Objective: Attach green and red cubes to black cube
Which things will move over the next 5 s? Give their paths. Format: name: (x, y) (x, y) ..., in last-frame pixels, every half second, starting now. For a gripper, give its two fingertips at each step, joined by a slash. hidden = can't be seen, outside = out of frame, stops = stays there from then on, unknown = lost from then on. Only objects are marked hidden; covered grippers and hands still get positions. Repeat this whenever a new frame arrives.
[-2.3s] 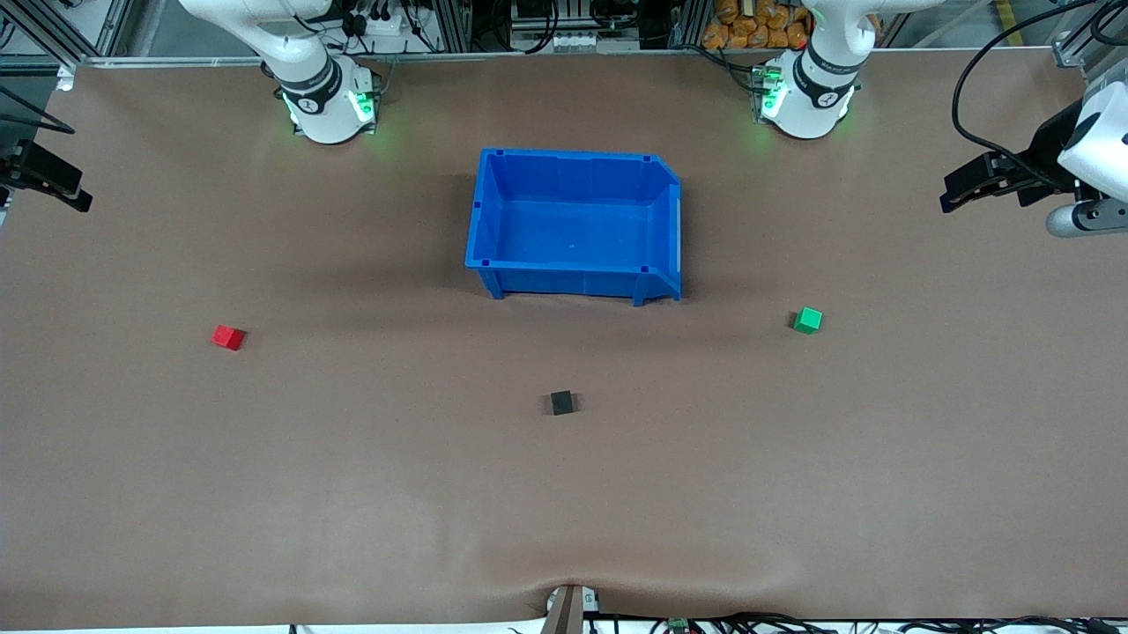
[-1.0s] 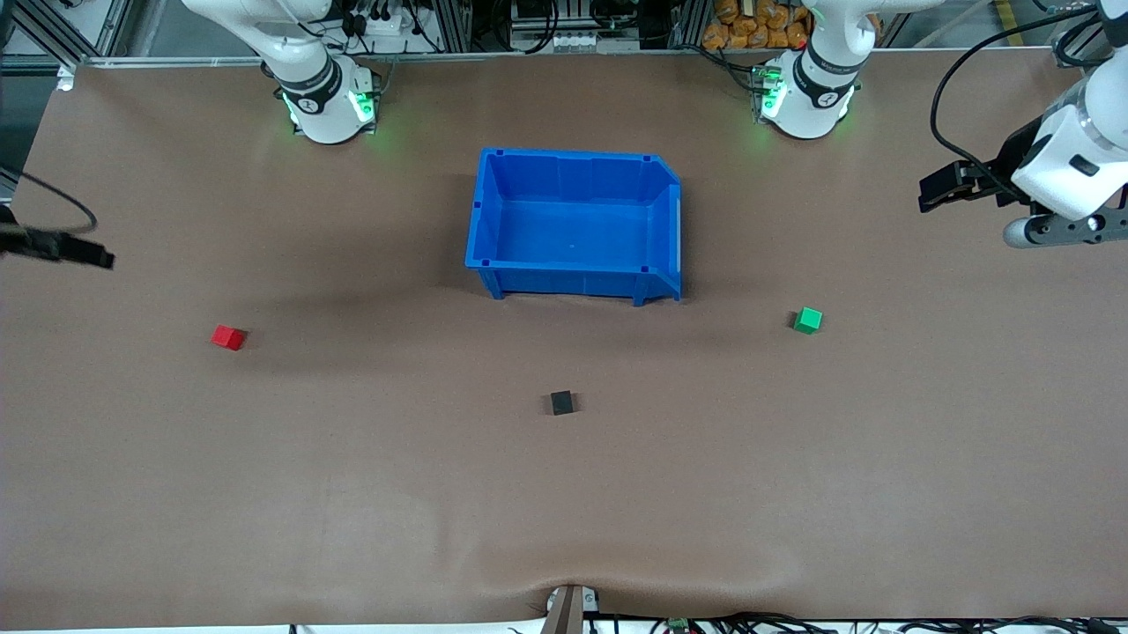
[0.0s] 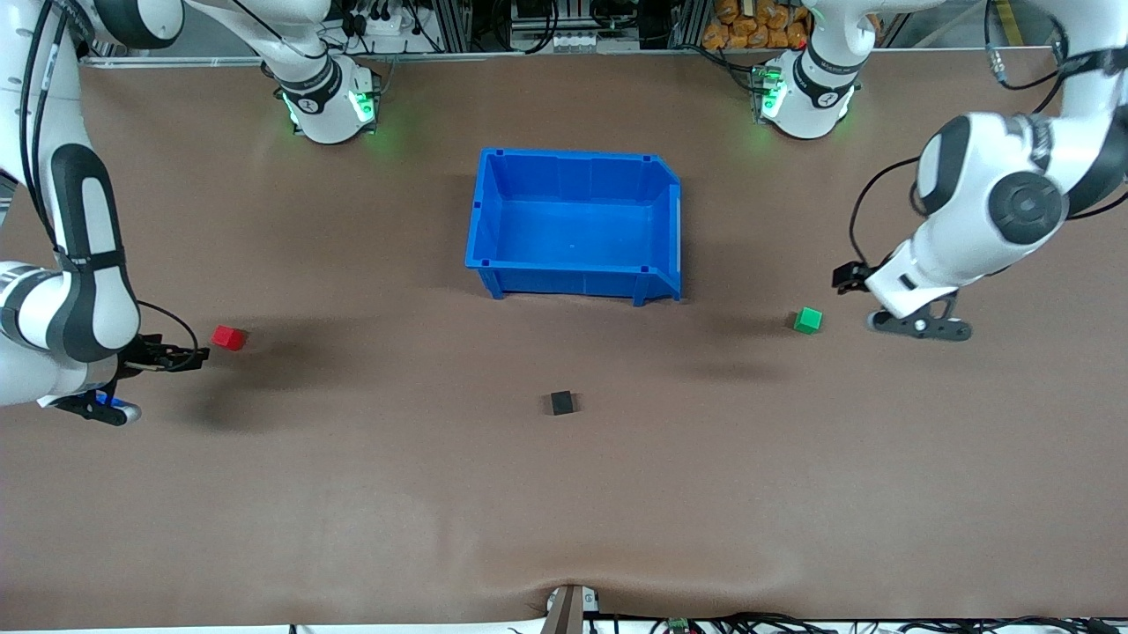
red cube: (227, 338) (227, 338) (227, 338) (238, 346) (313, 371) (399, 389) (455, 394) (512, 398) (542, 399) stops
green cube: (807, 321) (807, 321) hidden hidden hidden hidden hidden hidden (667, 373) (641, 378) (615, 384)
robot's left gripper: (844, 294)/(901, 300) (809, 323)/(858, 330) (796, 325)/(840, 333) (794, 324)/(830, 331) (801, 326)/(820, 329) (808, 332)/(827, 331) (793, 356)/(804, 341) (730, 373)/(733, 354) (665, 378)/(664, 359) (641, 381)/(637, 362) (622, 391)/(618, 372)
robot's right gripper: (163, 354)/(208, 365) (199, 362)/(237, 376) (214, 355)/(243, 366) (224, 353)/(240, 362) (315, 377)/(324, 393) (427, 402)/(430, 422) (489, 409)/(488, 429) (535, 401)/(536, 421) (554, 394)/(555, 413) (534, 403)/(534, 450) (440, 424)/(446, 476)

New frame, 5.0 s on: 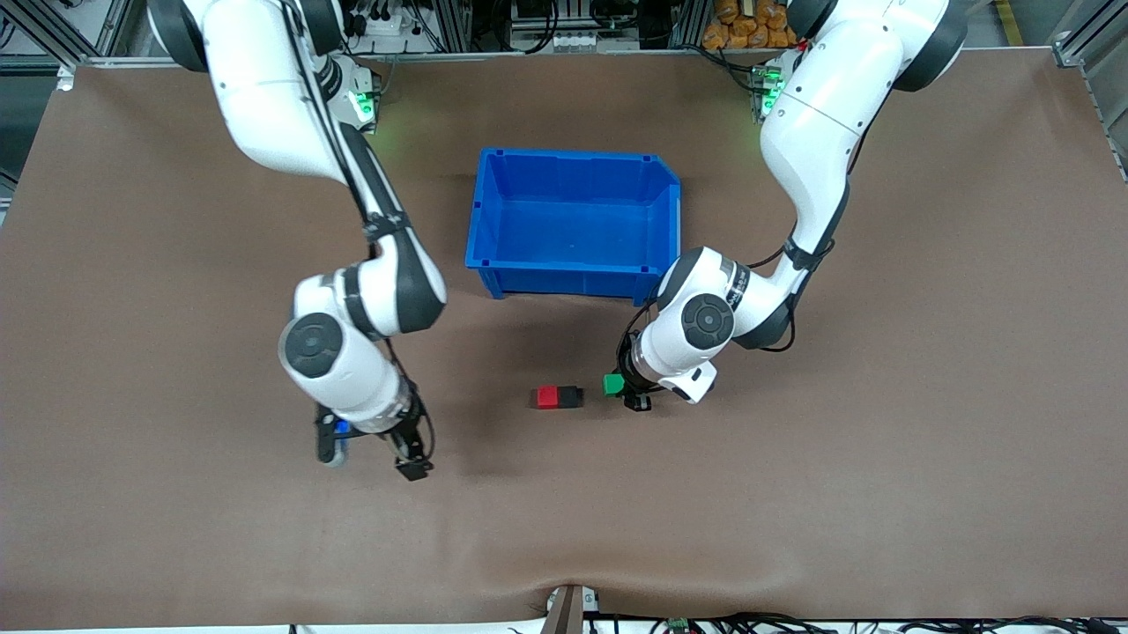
green cube: (613, 384) (610, 388) (610, 396) (600, 397) (590, 398) (590, 395) (590, 393) (590, 391) (588, 383) stops
robot's left gripper: (622, 391)/(618, 372) (617, 395)/(615, 375) (618, 404)/(615, 384) (606, 403)/(604, 384) (599, 405)/(596, 386) (598, 403)/(595, 384) (597, 401)/(595, 382) (597, 399)/(595, 379) (595, 390)/(593, 371) (596, 389)/(593, 367) (614, 391)/(620, 341)
robot's right gripper: (434, 424)/(441, 476) (276, 382)/(301, 433) (114, 305)/(164, 340) (14, 220)/(85, 229) outside/(68, 211) outside/(30, 204) outside/(53, 196) outside/(77, 184) outside/(66, 176) stops

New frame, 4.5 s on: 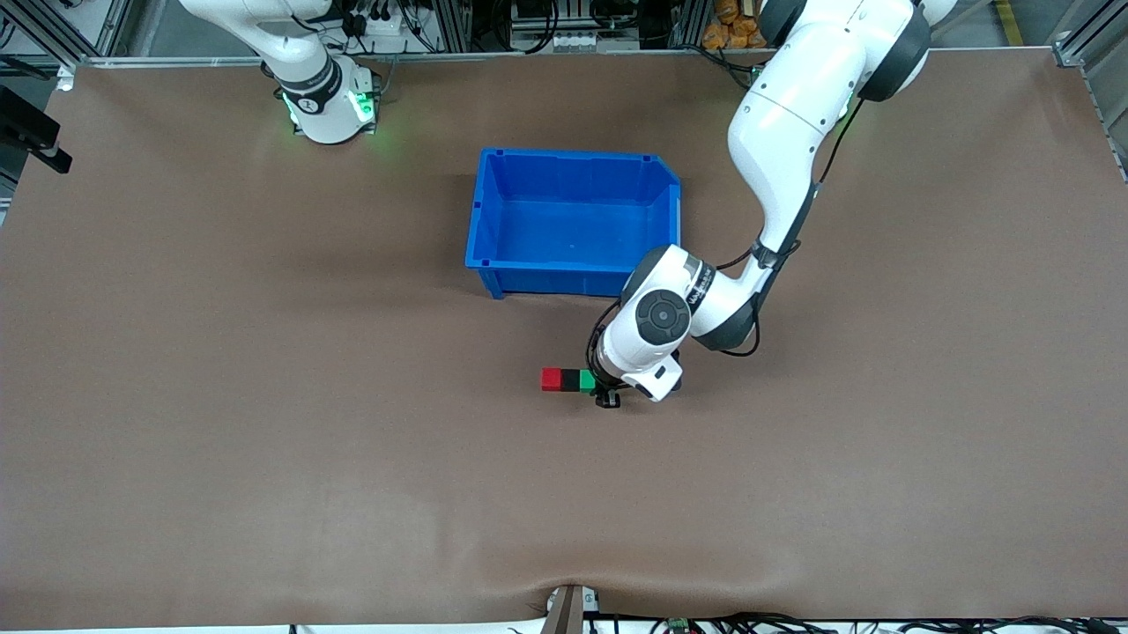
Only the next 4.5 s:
robot's left gripper: (596, 390)/(594, 366) (616, 389)/(625, 338) (739, 347)/(779, 301) (905, 307)/(967, 276) (966, 267)/(1036, 242) (969, 223)/(1042, 206) (927, 203)/(1001, 193) (932, 176)/(1006, 169) (945, 170)/(1021, 162) (948, 170)/(1024, 161)

